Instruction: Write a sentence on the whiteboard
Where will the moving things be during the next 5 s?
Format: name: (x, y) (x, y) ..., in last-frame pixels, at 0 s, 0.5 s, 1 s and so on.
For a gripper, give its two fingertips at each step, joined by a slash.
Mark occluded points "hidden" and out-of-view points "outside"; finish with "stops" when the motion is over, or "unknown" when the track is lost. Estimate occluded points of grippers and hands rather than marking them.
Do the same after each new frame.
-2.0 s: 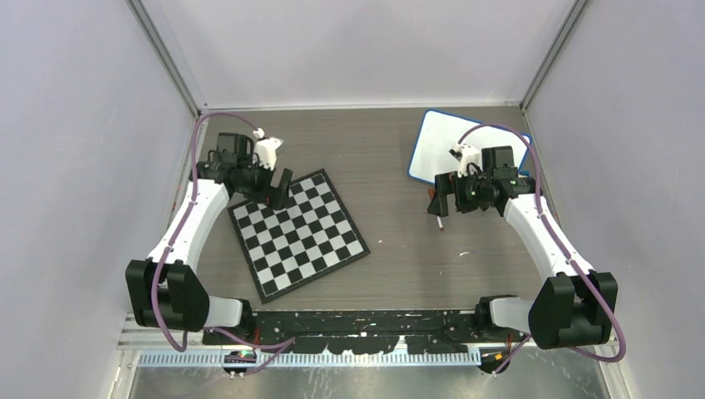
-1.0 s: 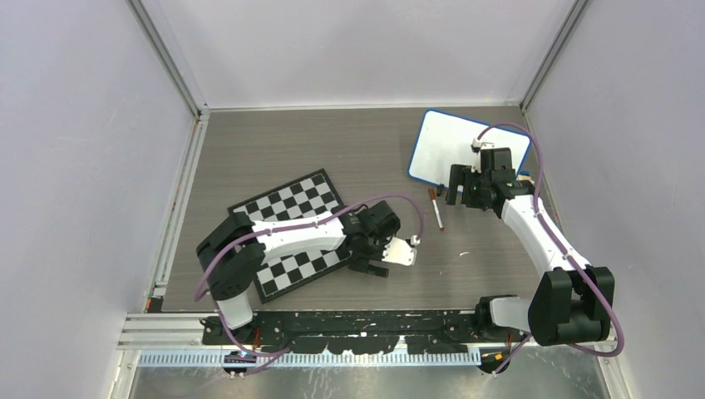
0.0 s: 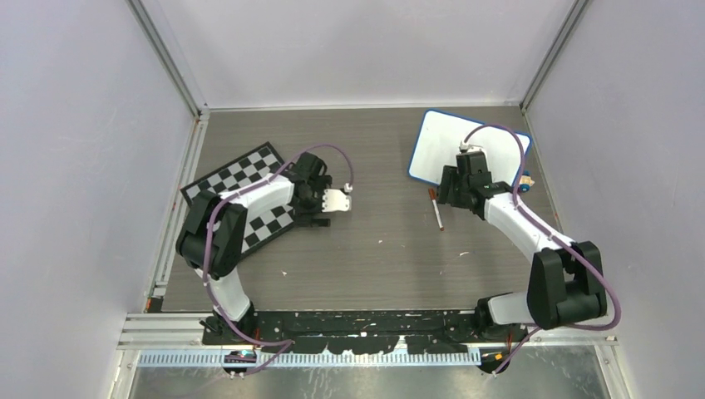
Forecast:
white marker pen: (437, 211) (437, 211) (437, 211) (436, 211) (427, 215) (420, 220) (423, 229) (433, 239) (443, 249) (467, 265) (467, 266)
red marker cap: (432, 194) (432, 194) (432, 194) (430, 195) (417, 200) (405, 210) (405, 223) (415, 231) (426, 239) hidden (449, 255)
robot's left gripper: (308, 193)/(307, 222) (306, 166)/(322, 193) (316, 183)/(333, 209) (334, 204)/(350, 229) (333, 196)/(351, 220) (329, 191)/(348, 217) (325, 195)/(344, 220) (315, 188)/(336, 212) (312, 188)/(333, 211) stops
robot's right gripper: (443, 197)/(464, 200) (443, 193)/(456, 196) (438, 186)/(450, 189) (435, 188)/(448, 191) (421, 194)/(435, 197) (412, 210)/(422, 210) (409, 226)/(424, 220) (405, 228)/(415, 219) (437, 245)/(438, 244) (457, 265)/(465, 254) (448, 205)/(464, 203)

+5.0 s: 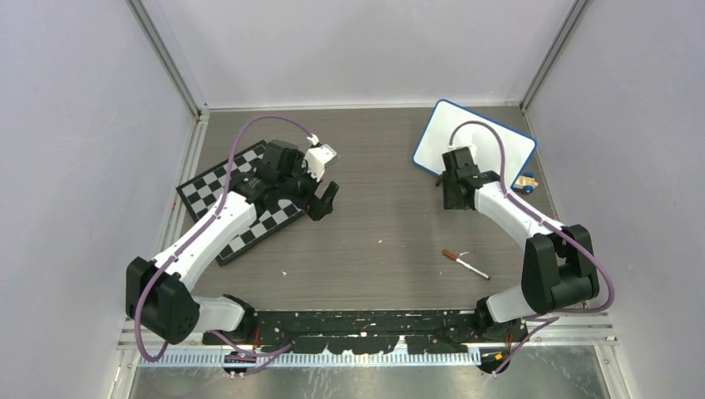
blue-framed whiteboard: (474, 150) (474, 150) (474, 150) (474, 150) (473, 150) (465, 149) (420, 153) (362, 184) (346, 202) stops
robot's left gripper: (309, 187)/(331, 208) (309, 186)/(332, 206) (310, 182)/(333, 203) (310, 182)/(333, 203) (310, 182)/(333, 203) (308, 184)/(331, 205) (296, 173)/(322, 189) (280, 163)/(308, 175) (278, 163)/(307, 173) (291, 163)/(313, 175) (300, 172)/(318, 181)
robot's right gripper: (454, 204)/(470, 204) (479, 199)/(493, 205) (478, 197)/(490, 203) (478, 200)/(489, 206) (483, 202)/(488, 204) (480, 199)/(484, 201) (440, 199)/(445, 199) (400, 221)/(404, 220) (392, 234)/(404, 227) (393, 225)/(411, 215) (388, 232)/(403, 225)

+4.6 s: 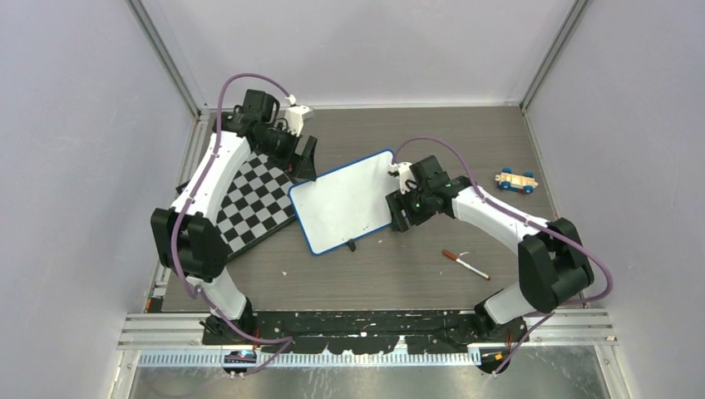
white marker pen: (467, 266) (467, 266) (467, 266) (467, 266) (467, 266) (467, 266) (467, 266) (467, 266) (460, 261) (426, 243) (389, 234)
red marker cap: (449, 255) (449, 255) (449, 255) (449, 255) (449, 255) (449, 255) (449, 255) hidden (436, 242) (411, 226) (375, 216)
robot's left gripper: (296, 167)/(316, 177) (300, 177)/(318, 186) (282, 175)/(302, 186) (261, 209)/(277, 222) (285, 203)/(299, 217) (282, 200)/(302, 219) (277, 196)/(299, 217) (284, 199)/(306, 218) (291, 198)/(312, 216) (312, 187)/(327, 202) (351, 212)/(358, 220)
robot's right gripper: (393, 228)/(409, 219) (388, 232)/(402, 225) (387, 231)/(398, 225) (386, 231)/(397, 225) (385, 230)/(396, 224) (385, 235)/(401, 225) (427, 247)/(443, 230) (454, 268)/(464, 255) (457, 262)/(457, 260) (413, 213)/(413, 213) (375, 228)/(375, 228)

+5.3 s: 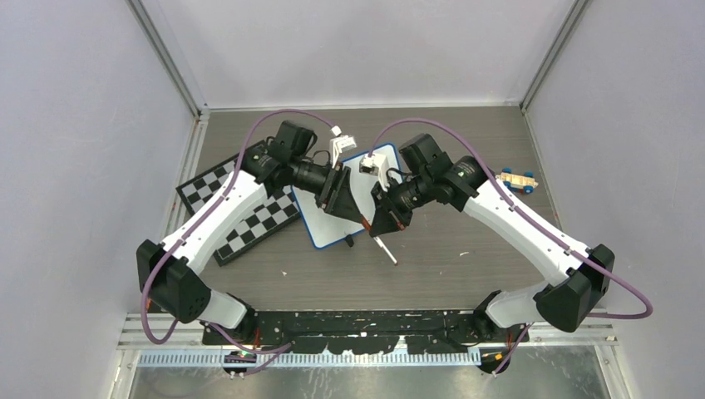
white marker pen: (380, 241) (377, 239) (366, 199) (357, 153) (355, 135) (358, 136) (359, 136) (358, 137) (357, 139) (356, 141) (421, 115)
red marker cap: (366, 224) (364, 222) (348, 185) (337, 147) (334, 133) (337, 134) (338, 135) (337, 136) (336, 138) (336, 139) (328, 137)
robot's left gripper: (358, 213)/(363, 218) (362, 215)/(365, 217) (354, 192)/(355, 192) (333, 138)/(333, 138) (330, 128)/(330, 127) (336, 133)/(336, 132) (335, 132)/(335, 132) (335, 132)/(335, 131) (331, 132)/(331, 131) (331, 136)/(331, 135) (318, 130)/(319, 129)
robot's right gripper: (372, 231)/(373, 231) (368, 228)/(368, 228) (364, 202)/(375, 190) (363, 157)/(371, 161) (357, 134)/(360, 143) (354, 135)/(356, 142) (353, 134)/(354, 137) (353, 135)/(354, 137) (355, 135)/(355, 137) (355, 139)/(356, 141) (415, 113)/(415, 115)

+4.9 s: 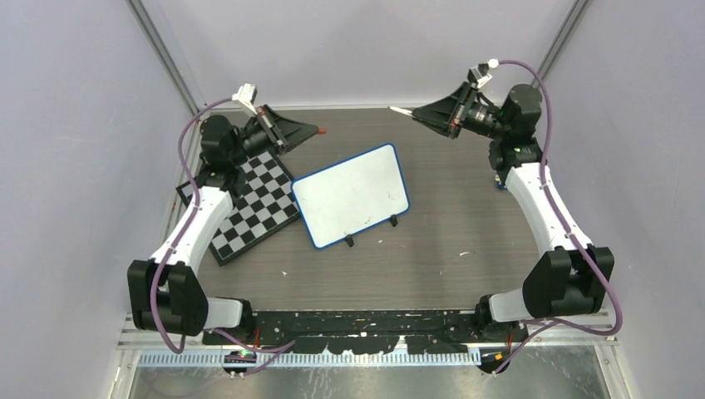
white marker pen: (414, 115) (450, 127) (456, 149) (457, 153) (457, 153) (433, 157) (399, 180) (380, 210) (379, 215) stops
red marker cap: (321, 131) hidden hidden hidden (399, 256) stops
robot's left gripper: (318, 130)/(318, 129) (386, 234)/(387, 236) (401, 254)/(401, 256) (400, 251)/(401, 259) (406, 221)/(414, 253) (308, 154)/(333, 172) (261, 184)/(290, 183) (275, 189)/(299, 193) (283, 188)/(303, 191) (290, 183)/(301, 185) (299, 176)/(304, 178)
robot's right gripper: (414, 113)/(414, 115) (454, 140)/(455, 143) (455, 150)/(456, 152) (455, 151)/(456, 153) (454, 153)/(455, 154) (426, 153)/(429, 153) (388, 179)/(390, 178) (376, 210)/(377, 208) (375, 216)/(376, 213) stops

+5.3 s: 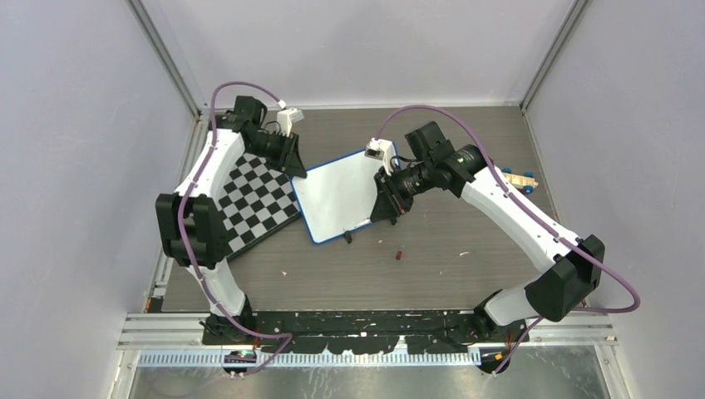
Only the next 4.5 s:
blue-framed whiteboard: (349, 192) (361, 190) (367, 186) (367, 186) (367, 186) (368, 184) (369, 184) (371, 194) (376, 204) (376, 204)
white marker pen: (377, 218) (377, 218) (377, 218) (380, 217) (384, 218) (386, 218) (386, 218) (386, 218) (389, 217) (394, 215)
robot's left gripper: (304, 174)/(307, 175) (318, 175)/(320, 177) (323, 172)/(325, 173) (336, 156)/(346, 163) (357, 173)/(358, 173) (359, 167)/(360, 167) (360, 170)/(360, 171) (362, 183)/(362, 184) (365, 185)/(369, 189) (324, 153)/(341, 160)
robot's right gripper: (372, 219)/(373, 217) (372, 218)/(373, 216) (372, 218)/(374, 215) (376, 218)/(377, 215) (381, 218)/(383, 215) (381, 218)/(383, 216) (381, 218)/(383, 216) (381, 218)/(383, 216) (384, 216)/(385, 214) (392, 217)/(393, 214)

